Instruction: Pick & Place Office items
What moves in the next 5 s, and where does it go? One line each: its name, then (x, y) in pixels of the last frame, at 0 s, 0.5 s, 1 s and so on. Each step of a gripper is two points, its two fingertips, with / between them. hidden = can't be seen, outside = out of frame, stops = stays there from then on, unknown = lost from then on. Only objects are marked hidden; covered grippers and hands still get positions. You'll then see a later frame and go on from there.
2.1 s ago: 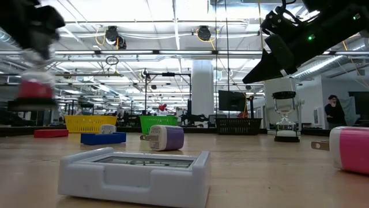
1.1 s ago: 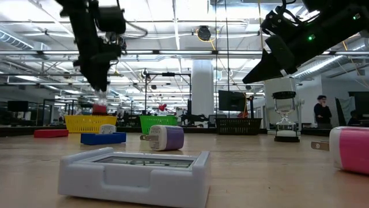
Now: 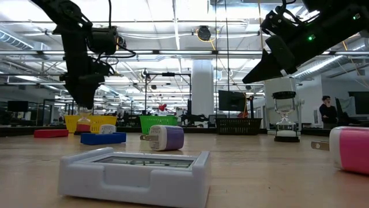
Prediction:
red sand hourglass: (84, 116) (85, 108) (86, 100) (86, 97) (84, 102) hidden hidden hidden hidden hidden hidden
robot's left gripper: (82, 107)/(90, 110) (83, 107)/(88, 109) (82, 88)/(90, 89) (80, 89)/(91, 91) (81, 98)/(89, 100) (87, 98)/(90, 99) (95, 109)/(98, 112) (93, 111)/(94, 116) (102, 106)/(103, 110) (97, 120)/(97, 124) (96, 125)/(95, 128)

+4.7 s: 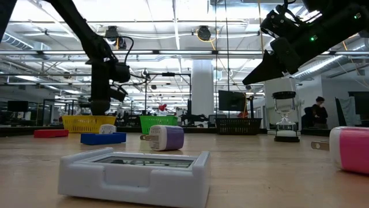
robot's left gripper: (98, 123)/(98, 127) (97, 119)/(97, 122) (114, 93)/(115, 93) (112, 97)/(115, 99) (113, 107)/(120, 111) (107, 112)/(113, 116) (98, 106)/(100, 108) (91, 117)/(94, 121) (90, 126)/(91, 130) (93, 119)/(95, 121) (103, 99)/(104, 99)

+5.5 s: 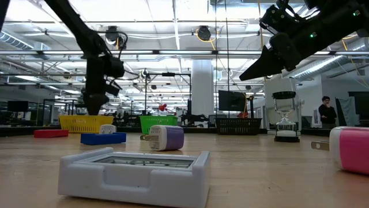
red sand hourglass: hidden hidden hidden hidden hidden (123, 94) (136, 101) (151, 111) (155, 116) (151, 116) (144, 117)
robot's left gripper: (91, 117)/(93, 120) (95, 126)/(98, 129) (100, 132)/(103, 134) (103, 117)/(106, 119) (119, 83)/(123, 82) (131, 81)/(132, 77) (144, 89)/(145, 87) (163, 107)/(165, 106) (163, 112)/(166, 112) (153, 104)/(155, 103) (149, 105)/(151, 105)
robot's right gripper: (241, 78)/(241, 78) (241, 78)/(241, 78) (240, 77)/(241, 77) (240, 77)/(240, 77) (240, 77)/(240, 77) (224, 70)/(224, 71) (214, 72)/(214, 72) (212, 76)/(213, 77) stops

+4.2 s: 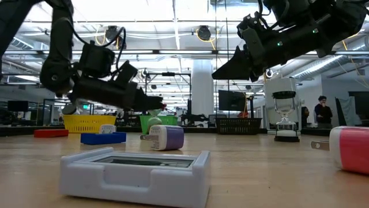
red sand hourglass: (155, 116) (148, 116) (142, 117) stops
robot's left gripper: (160, 107)/(163, 106) (150, 104)/(152, 103) (147, 110)/(149, 109) (136, 101)/(138, 100) (91, 76)/(95, 76) (78, 86)/(84, 90) (69, 99)/(77, 106) (74, 106)/(81, 112) (65, 91)/(66, 96) (64, 104)/(64, 104) (69, 105)/(69, 105)

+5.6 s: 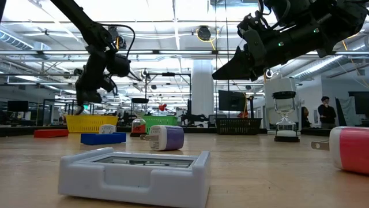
blue sand hourglass: (88, 120) hidden hidden hidden (100, 103) (122, 90) (113, 102) (112, 112) (112, 115) (109, 117) (108, 117)
robot's left gripper: (79, 105)/(79, 105) (85, 106)/(85, 107) (97, 116)/(101, 120) (96, 129)/(97, 132) (105, 104)/(108, 106) (127, 90)/(130, 87) (119, 101)/(121, 98) (118, 112)/(121, 109) (119, 115)/(122, 113) (116, 116)/(121, 114) (116, 112)/(121, 110)

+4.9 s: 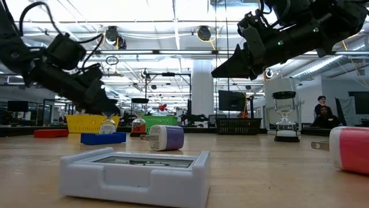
blue sand hourglass: (108, 117) (108, 116) (105, 113) (100, 104) (101, 97) (108, 95) (101, 98) (99, 105) (100, 111) (100, 118) (100, 118)
yellow plastic basket: (93, 124) (93, 124) (93, 124) (93, 124) (94, 124) (105, 124) stops
robot's left gripper: (115, 114)/(120, 112) (111, 109)/(116, 108) (112, 105)/(117, 105) (97, 90)/(106, 92) (103, 108)/(113, 107) (116, 105)/(125, 103) (99, 105)/(109, 106) (98, 111)/(108, 112) (94, 106)/(110, 108) (115, 82)/(119, 80) (131, 78)/(131, 78)

